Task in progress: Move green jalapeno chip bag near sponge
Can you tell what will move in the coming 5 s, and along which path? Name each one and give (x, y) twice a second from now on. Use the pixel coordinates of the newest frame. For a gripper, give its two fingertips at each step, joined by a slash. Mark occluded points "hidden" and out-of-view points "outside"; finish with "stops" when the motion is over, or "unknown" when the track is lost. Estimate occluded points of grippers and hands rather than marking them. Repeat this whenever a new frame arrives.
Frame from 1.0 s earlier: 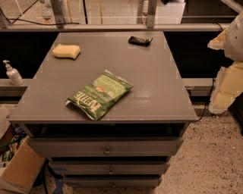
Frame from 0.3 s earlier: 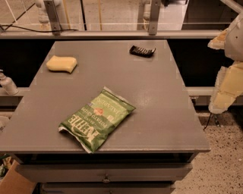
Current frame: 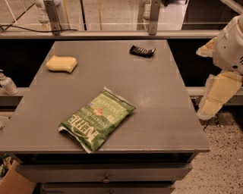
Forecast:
green jalapeno chip bag: (97, 119) (97, 119) (97, 119) (97, 119) (97, 119) (96, 119) (97, 115) (101, 97) (100, 94) (96, 80) (92, 71)
robot gripper: (202, 117)/(197, 53) (171, 129)/(167, 67) (141, 136)/(140, 78) (121, 136)/(124, 84) (108, 134)/(112, 92) (105, 118)/(107, 98) (106, 102)/(106, 97) (108, 84)/(108, 78) (107, 81)/(107, 76) (102, 69)/(103, 64) (96, 59)/(97, 55)

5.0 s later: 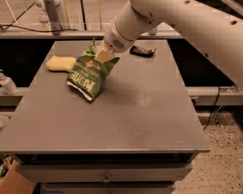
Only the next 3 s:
green jalapeno chip bag: (92, 71) (88, 67) (85, 65) (84, 65) (84, 66) stops
robot gripper: (96, 59)/(97, 55) (92, 56)/(93, 52) (88, 55)/(89, 51) (88, 58)/(89, 51) (87, 63)/(89, 50) (90, 69)/(95, 46) (99, 72)/(105, 42)

